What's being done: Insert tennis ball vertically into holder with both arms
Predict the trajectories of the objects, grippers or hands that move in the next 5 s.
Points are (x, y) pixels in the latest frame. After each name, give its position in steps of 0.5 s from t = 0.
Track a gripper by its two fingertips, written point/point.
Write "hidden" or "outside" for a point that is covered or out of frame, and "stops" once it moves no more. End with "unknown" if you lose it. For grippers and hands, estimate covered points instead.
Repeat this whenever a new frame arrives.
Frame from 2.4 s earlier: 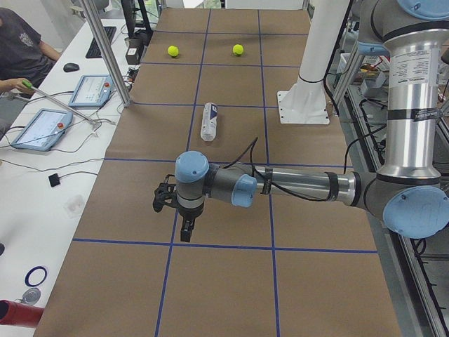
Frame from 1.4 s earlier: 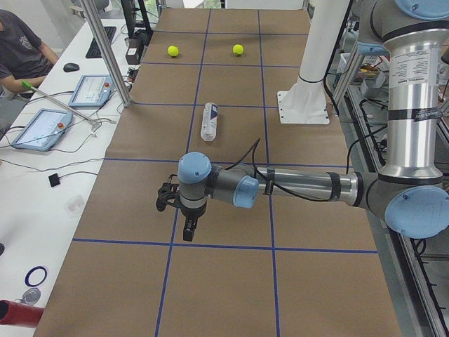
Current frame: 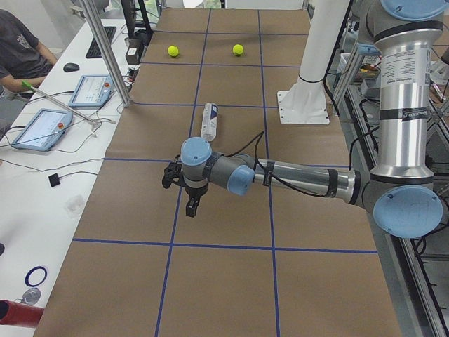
robot's left gripper: (195, 204)/(203, 184) (196, 159)/(208, 144) (199, 125)/(214, 116) (205, 111)/(221, 106) (204, 103)/(219, 100) (205, 105)/(221, 104) (202, 101)/(217, 102) (204, 102)/(219, 105) (204, 104)/(219, 107) (204, 106)/(219, 109) (203, 108)/(218, 112)

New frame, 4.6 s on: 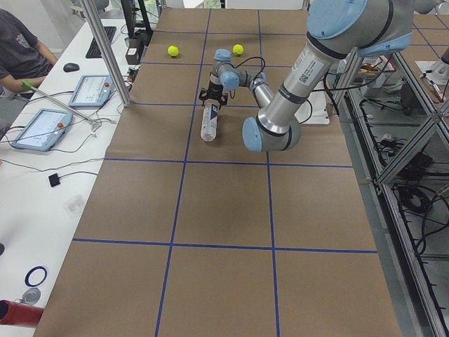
clear tennis ball can: (209, 122) (209, 122) (209, 122) (208, 119) (207, 117) (207, 110) (206, 96) (206, 81) (207, 79) stops
robot's left gripper: (204, 106)/(219, 110) (203, 108)/(218, 112) (203, 109)/(218, 112) (203, 109)/(217, 112) (202, 109)/(215, 112) (197, 87)/(210, 90) (195, 60)/(209, 60) (194, 58)/(207, 55) (197, 59)/(210, 55) stops
robot's right gripper: (224, 8)/(224, 3) (224, 8)/(224, 3) (224, 8)/(224, 3) (224, 8)/(224, 3) (224, 8)/(224, 3) (224, 8)/(224, 2) (222, 9)/(221, 3) (219, 14)/(218, 9) (226, 32)/(226, 27) (235, 43)/(234, 37) (237, 48)/(236, 42)

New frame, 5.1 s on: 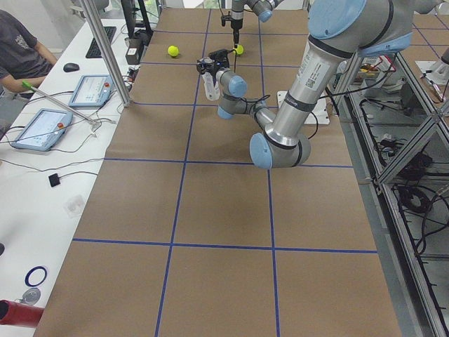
clear tennis ball can: (210, 80) (211, 81) (212, 81) (214, 82) (215, 84) (217, 85) (218, 86) (220, 87) (221, 88) stops
yellow tennis ball: (238, 50) (238, 50) (238, 50) (236, 50) (232, 51) (227, 52) (221, 50) (218, 50) (218, 52) (219, 56) (220, 59)
robot's left gripper: (198, 61)/(211, 57) (200, 61)/(213, 57) (201, 62)/(214, 58) (203, 63)/(215, 58) (205, 68)/(217, 63) (205, 70)/(217, 65) (207, 70)/(219, 65) (209, 71)/(221, 67) (211, 72)/(224, 67) (213, 72)/(227, 68) (214, 72)/(228, 67)
robot's right gripper: (237, 49)/(236, 43) (237, 52)/(236, 46) (239, 54)/(238, 48) (239, 54)/(238, 50) (237, 55)/(236, 51) (228, 57)/(227, 53) (220, 55)/(220, 51) (218, 54)/(219, 51) (216, 56)/(218, 53) (217, 59)/(219, 56) (220, 63)/(221, 60)

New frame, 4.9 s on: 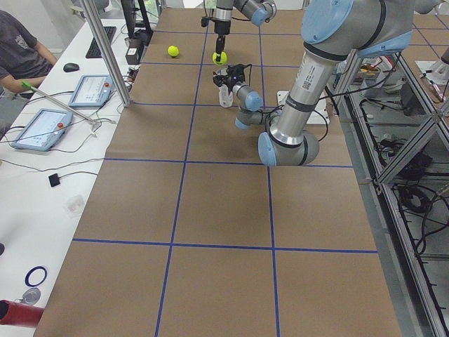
yellow tennis ball: (220, 58) (222, 61) (224, 64) (225, 82) (226, 101) stops
yellow tennis ball: (173, 51) (173, 51) (173, 51) (173, 51) (173, 51) (173, 51) (173, 51) (173, 51) (173, 51) (187, 50) (200, 50)
robot's right gripper: (219, 62)/(220, 59) (221, 65)/(223, 62) (224, 69)/(225, 65) (224, 68)/(227, 63) (216, 59)/(219, 53) (189, 48)/(192, 41) (174, 50)/(178, 42) (170, 51)/(175, 43) (173, 56)/(177, 48) (173, 55)/(176, 49) (188, 47)/(192, 42)

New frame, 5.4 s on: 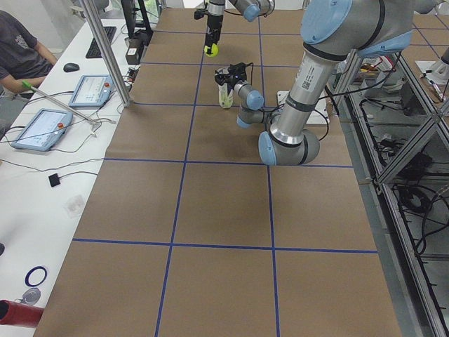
yellow tennis ball: (211, 50) (217, 56) (223, 62) (225, 86) stops
robot's left gripper: (216, 71)/(230, 66) (216, 71)/(230, 66) (216, 71)/(230, 66) (216, 71)/(231, 65) (217, 69)/(232, 63) (217, 73)/(233, 67) (182, 96)/(197, 88) (150, 119)/(163, 110) (138, 153)/(147, 140) (142, 182)/(147, 166) (158, 211)/(161, 189)
robot's right gripper: (210, 55)/(215, 51) (220, 63)/(224, 60) (222, 67)/(226, 63) (221, 66)/(227, 61) (217, 61)/(223, 57) (204, 45)/(210, 41) (198, 32)/(203, 27) (195, 25)/(200, 19) (195, 22)/(199, 15) (199, 18)/(201, 11) (209, 16)/(210, 9)

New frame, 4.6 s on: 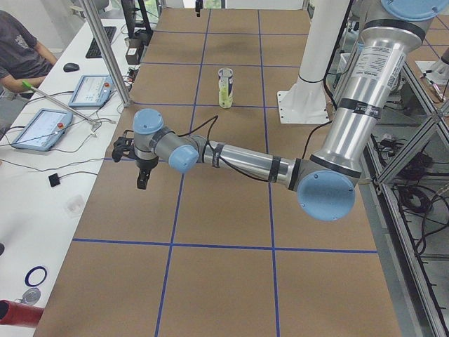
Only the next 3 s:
robot's left gripper: (143, 187)/(148, 171) (162, 214)/(165, 192) (180, 222)/(180, 199) (181, 222)/(179, 199) (178, 221)/(176, 197) (176, 224)/(175, 201) (171, 231)/(174, 207)
robot's right gripper: (200, 18)/(202, 10) (210, 16)/(211, 9) (214, 17)/(215, 11) stops

